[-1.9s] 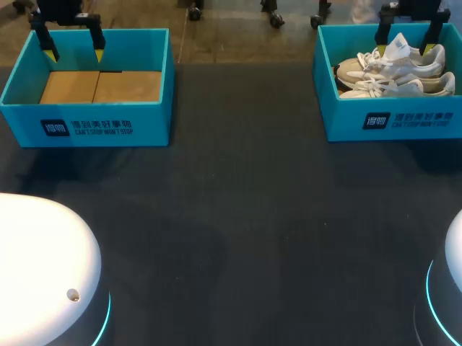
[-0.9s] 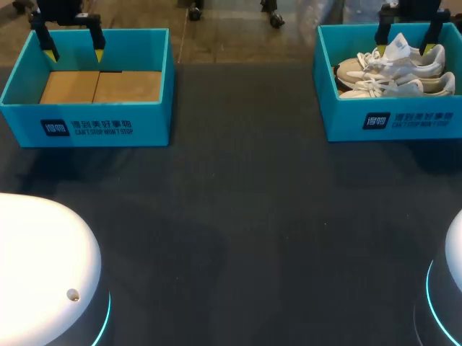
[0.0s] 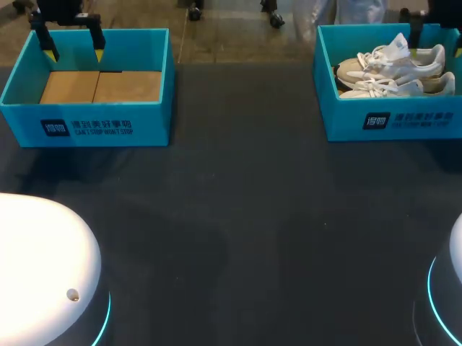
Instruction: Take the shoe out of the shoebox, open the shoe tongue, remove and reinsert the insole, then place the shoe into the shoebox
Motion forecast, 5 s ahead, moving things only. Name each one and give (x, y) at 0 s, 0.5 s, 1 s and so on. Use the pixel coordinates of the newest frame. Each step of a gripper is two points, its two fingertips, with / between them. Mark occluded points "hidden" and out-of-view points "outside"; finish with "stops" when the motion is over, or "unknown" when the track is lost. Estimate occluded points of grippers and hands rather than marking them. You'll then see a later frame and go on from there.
white sneaker: (397, 94) (397, 94) (397, 94) (397, 94) (397, 94) (402, 85) (404, 64) (406, 40) (398, 36) (366, 52) (326, 81)
robot's right gripper: (416, 58)/(453, 57) (434, 75)/outside (440, 87)/(461, 86) (439, 94)/(459, 94) (446, 99)/(452, 99) (456, 87)/outside outside outside outside (433, 56)/(440, 55) (397, 83)/(404, 83)

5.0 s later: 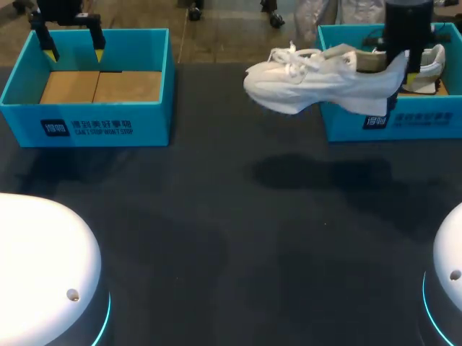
white sneaker: (326, 81) (308, 96) (298, 128) (286, 158) (266, 180) (263, 210) (262, 214) stops
robot's right gripper: (397, 83)/(404, 83) (381, 99)/(388, 99) (382, 102)/(389, 102) (366, 157)/(373, 157) (340, 176)/(347, 175) (331, 202)/(337, 202) (323, 210)/(332, 209) (309, 207)/(345, 205) (303, 194)/(345, 189) (295, 185)/(333, 166) (299, 186)/(336, 167)

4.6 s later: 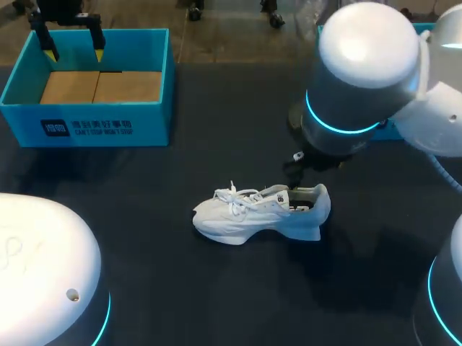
robot's right gripper: (296, 186)/(333, 166) (300, 187)/(337, 167) (302, 181)/(326, 149) (341, 185)/(342, 148) (356, 187)/(347, 151) (364, 202)/(353, 167) (368, 214)/(359, 180) (361, 219)/(354, 186) (342, 221)/(337, 189) (320, 226)/(316, 194) (308, 228)/(304, 197)

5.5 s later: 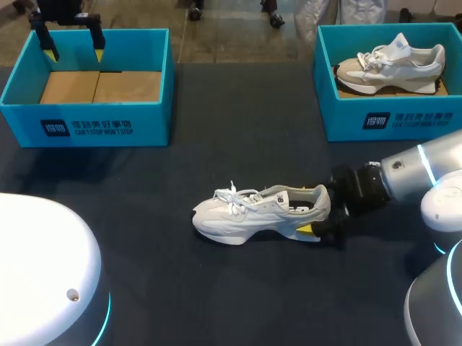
robot's left gripper: (60, 60)/(97, 59) (60, 60)/(97, 59) (60, 60)/(97, 59) (60, 60)/(97, 59) (77, 71)/(115, 70) (113, 90)/(153, 90) (148, 124)/(189, 124) (175, 150)/(217, 148) (176, 151)/(218, 149) (198, 161)/(240, 163) (236, 171)/(276, 178)

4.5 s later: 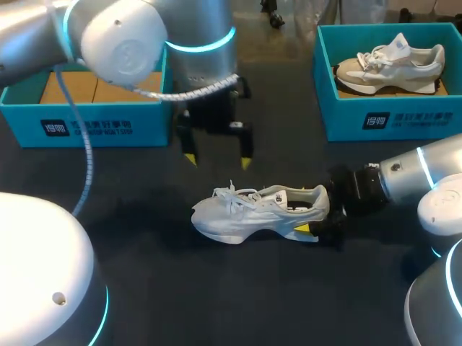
robot's left gripper: (198, 161)/(240, 163) (236, 171)/(276, 178) (256, 183)/(295, 191) (264, 188)/(301, 197) (254, 195)/(290, 206) (236, 189)/(272, 201) (226, 193)/(263, 203) (231, 196)/(242, 198) (221, 197)/(221, 197) (199, 207)/(214, 208) (183, 210)/(214, 210)

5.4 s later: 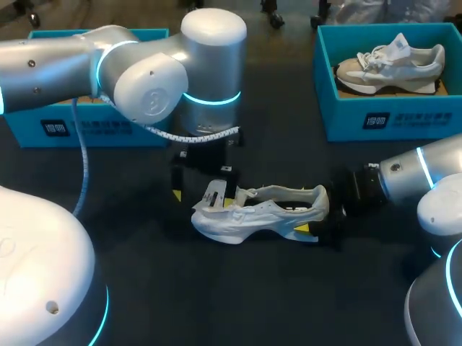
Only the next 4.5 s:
robot's left gripper: (184, 198)/(222, 203) (200, 172)/(237, 184) (226, 148)/(253, 172) (250, 149)/(260, 180) (253, 149)/(254, 181) (275, 171)/(276, 198) (288, 192)/(288, 194) (285, 196)/(285, 196) (291, 204)/(291, 204) (286, 210)/(286, 212)

